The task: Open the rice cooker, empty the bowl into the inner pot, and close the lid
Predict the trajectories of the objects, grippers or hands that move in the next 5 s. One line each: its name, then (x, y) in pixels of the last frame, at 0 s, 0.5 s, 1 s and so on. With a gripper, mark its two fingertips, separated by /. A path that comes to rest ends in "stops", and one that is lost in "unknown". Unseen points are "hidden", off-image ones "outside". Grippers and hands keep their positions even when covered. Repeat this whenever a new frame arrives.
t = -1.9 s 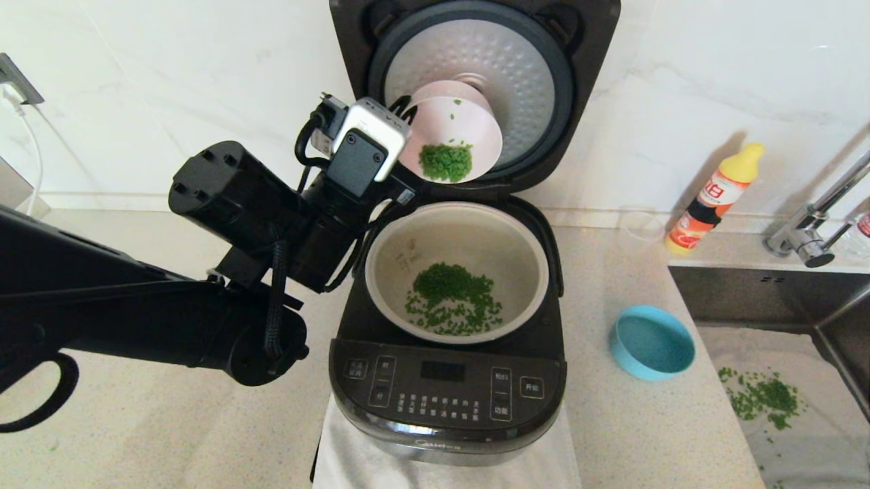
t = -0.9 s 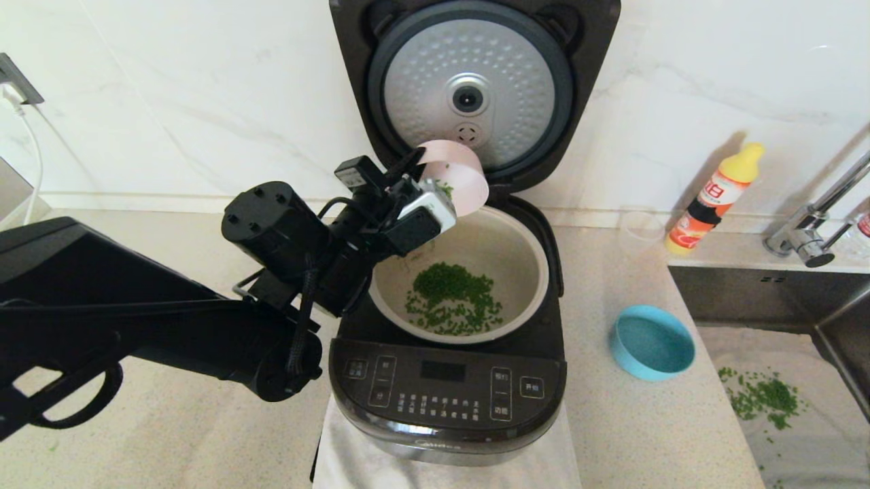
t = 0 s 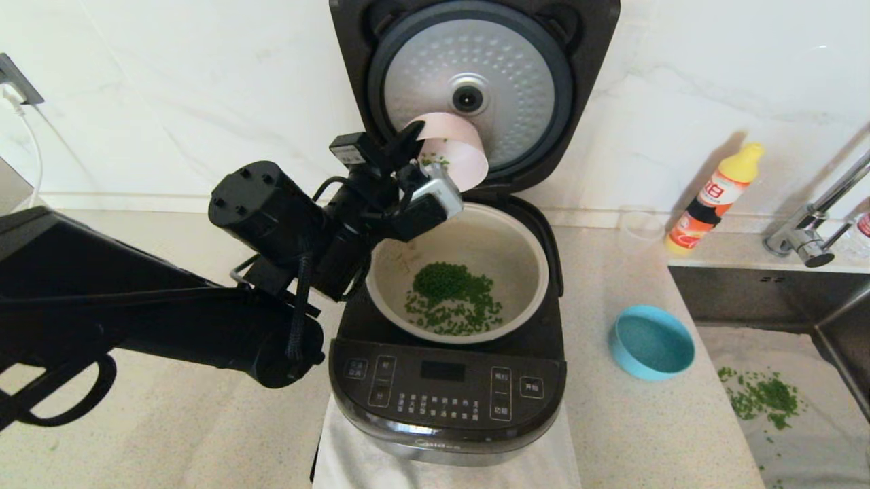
pink bowl: (443, 153) (448, 169) (452, 182) (444, 186) (430, 186) (430, 166) (435, 165) (399, 173) (344, 188) (299, 230) (261, 268)
left gripper: (423, 122)/(424, 137) (428, 138)/(429, 152) (432, 151)/(432, 166) (431, 155)/(430, 170) (427, 159)/(424, 173) (431, 139)/(427, 153) (434, 136)/(428, 152) (387, 140)/(387, 154) (314, 153)/(323, 160) (260, 213)/(272, 219) (221, 264)/(232, 269)

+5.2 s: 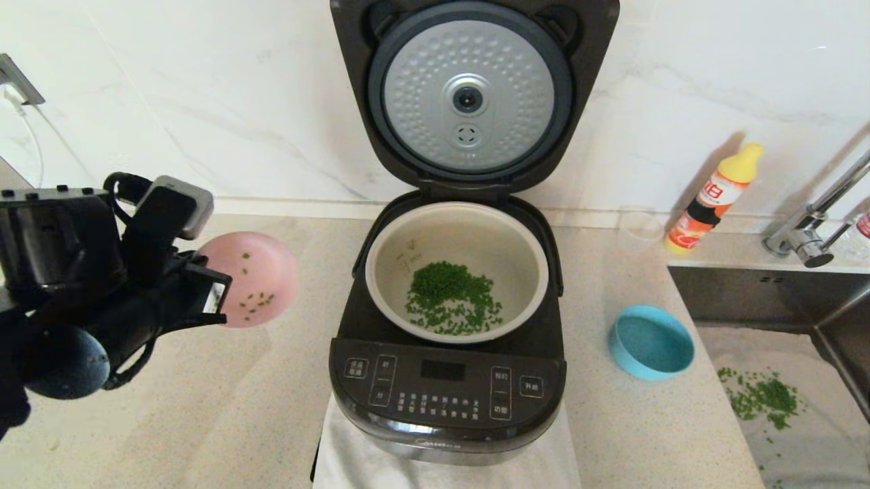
pink bowl: (246, 278) (238, 299) (230, 320) (223, 337) stops
left gripper: (207, 276)/(217, 281) (207, 303)/(218, 302) (208, 330)/(218, 323) (206, 341)/(213, 329) (195, 287)/(181, 276) (172, 189)/(164, 183) (90, 238)/(78, 226) outside outside outside outside

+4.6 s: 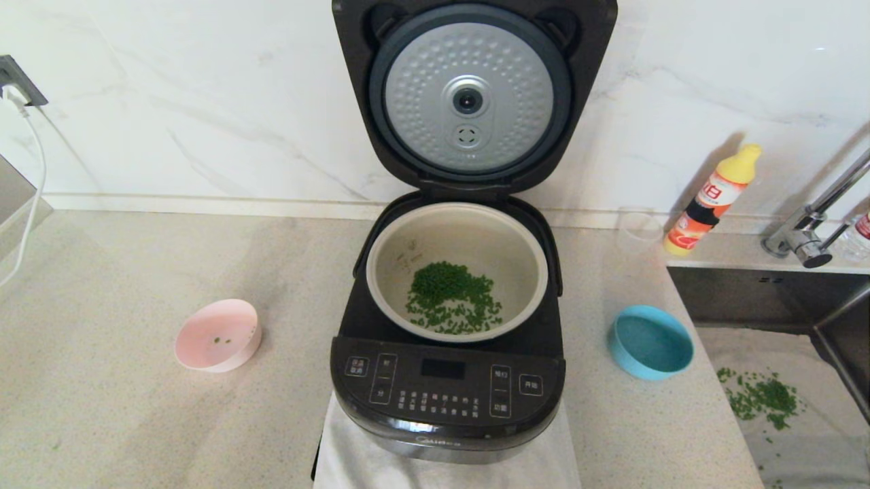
blue bowl: (651, 342) (651, 342) (651, 342) (651, 342) (651, 342) (651, 342) (651, 342) (651, 342) (654, 352) (653, 363) (659, 357)
right gripper: outside outside outside outside (715, 414)/(734, 418) (686, 404)/(715, 411) (673, 405)/(704, 412) (663, 374)/(695, 382) (673, 369)/(692, 376) (677, 367)/(689, 373) (686, 355)/(698, 360)

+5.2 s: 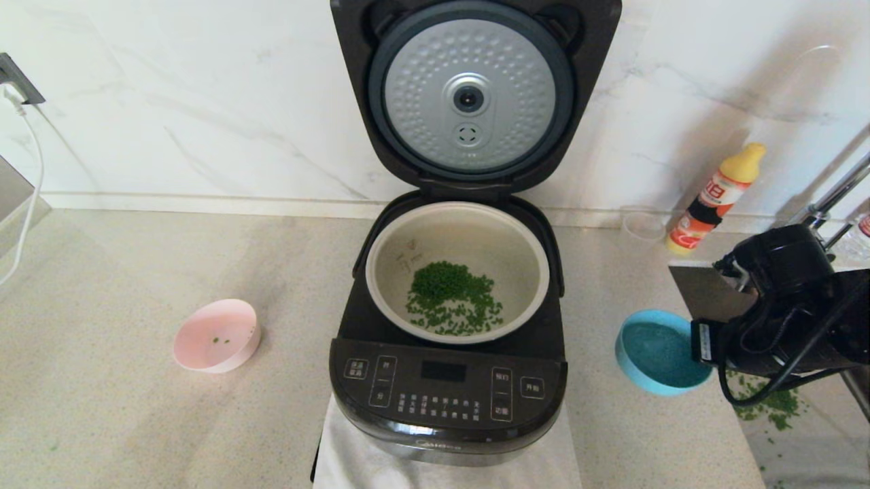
blue bowl: (663, 352) (663, 323) (666, 285) (632, 255) (571, 249) (537, 249) (505, 252) (481, 254) (464, 251) (466, 238) (467, 225)
right gripper: (692, 348)/(704, 353) (696, 322)/(709, 328) (699, 283)/(714, 288) (663, 251)/(680, 255) (601, 242)/(616, 247) (566, 239)/(579, 245) (533, 240)/(546, 245) (506, 247)/(519, 251) (488, 246)/(502, 250) (488, 236)/(502, 240) (488, 227)/(502, 230)

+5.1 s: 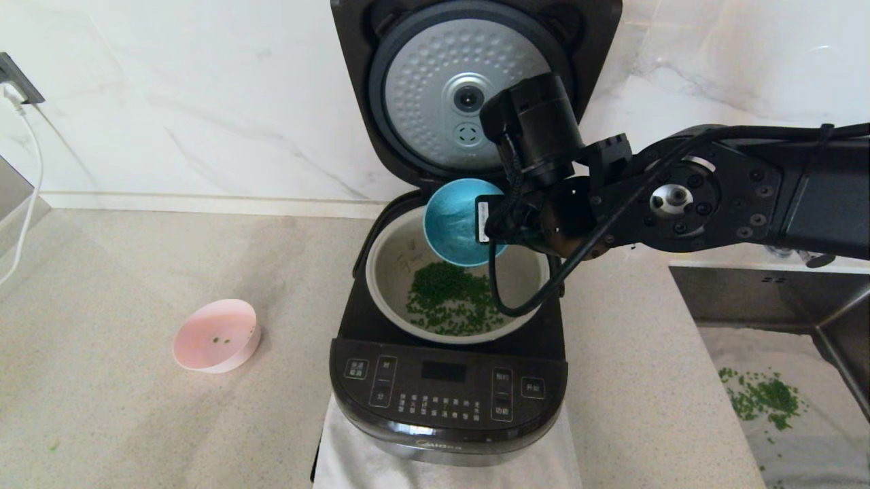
blue bowl: (468, 223) (466, 205) (464, 188) (462, 174) (464, 174) (465, 171) (466, 162) (467, 154) (461, 150) stops
right gripper: (488, 225)/(502, 228) (485, 209)/(499, 212) (482, 193)/(497, 195) (480, 181)/(495, 182) (482, 181)/(497, 182) (483, 179)/(498, 180) (484, 173)/(499, 175) (485, 168)/(500, 169) (480, 168)/(494, 169) stops

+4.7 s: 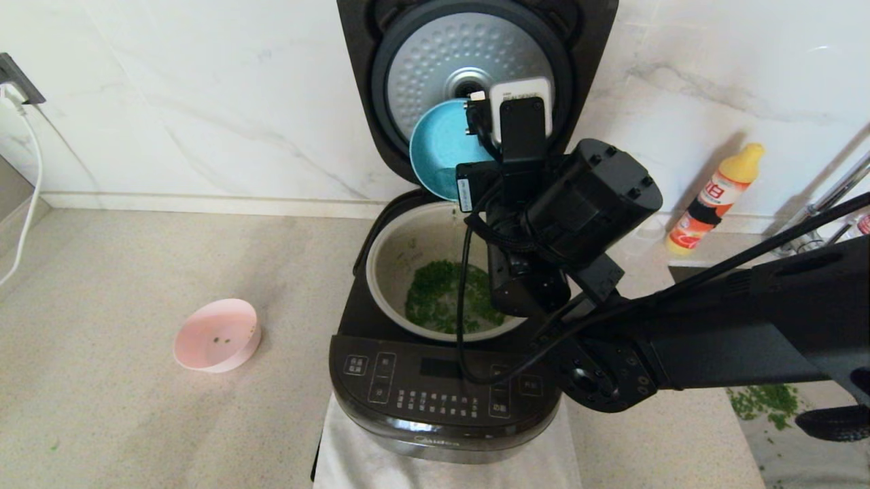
blue bowl: (459, 149) (457, 148) (450, 149) (450, 157) (473, 168) (502, 179) (614, 223) (723, 272) (693, 346) (671, 359) (651, 369)
right gripper: (478, 171)/(493, 171) (476, 172)/(491, 172) (470, 173)/(485, 173) (470, 178)/(485, 177) (494, 184)/(510, 184) (524, 190)/(540, 191) (647, 224)/(664, 228) (766, 264)/(783, 270) (730, 346)/(744, 353) (701, 359)/(714, 365) (673, 367)/(689, 373)

